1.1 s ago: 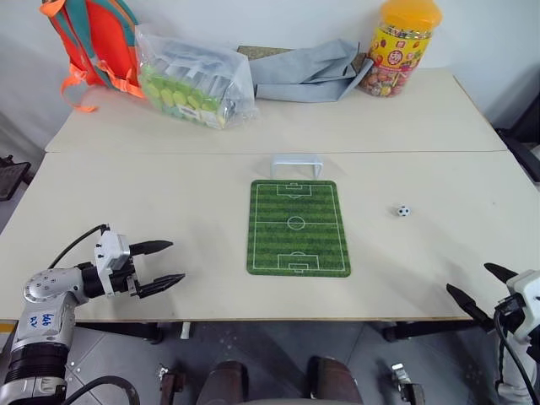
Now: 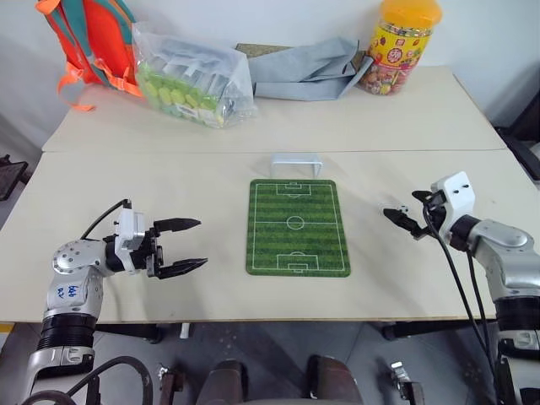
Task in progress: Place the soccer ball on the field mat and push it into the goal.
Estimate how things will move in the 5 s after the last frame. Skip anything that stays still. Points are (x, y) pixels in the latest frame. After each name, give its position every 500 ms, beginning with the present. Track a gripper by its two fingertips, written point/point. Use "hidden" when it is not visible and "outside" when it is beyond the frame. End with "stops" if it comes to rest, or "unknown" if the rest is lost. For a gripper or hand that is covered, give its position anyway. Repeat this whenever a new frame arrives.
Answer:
small black and white soccer ball: (403, 211) (403, 210) (395, 208) (291, 244) (292, 253) (295, 258) (298, 253) (297, 251) (300, 213) (302, 174) (305, 163)
left gripper: (201, 222)/(208, 260) (200, 230)/(206, 268) (206, 230)/(211, 270) (206, 241)/(213, 280) (202, 242)/(210, 281) (204, 241)/(212, 279) (207, 242)/(214, 281) (210, 246)/(216, 288) (209, 241)/(216, 281) (208, 236)/(216, 275) (193, 225)/(206, 261)
right gripper: (383, 211)/(412, 193) (384, 212)/(399, 202) (380, 209)/(388, 201) (279, 250)/(283, 236) (280, 262)/(283, 246) (283, 269)/(286, 249) (285, 268)/(290, 242) (298, 264)/(298, 257) (310, 232)/(310, 227) (322, 200)/(322, 196) (362, 215)/(368, 200)

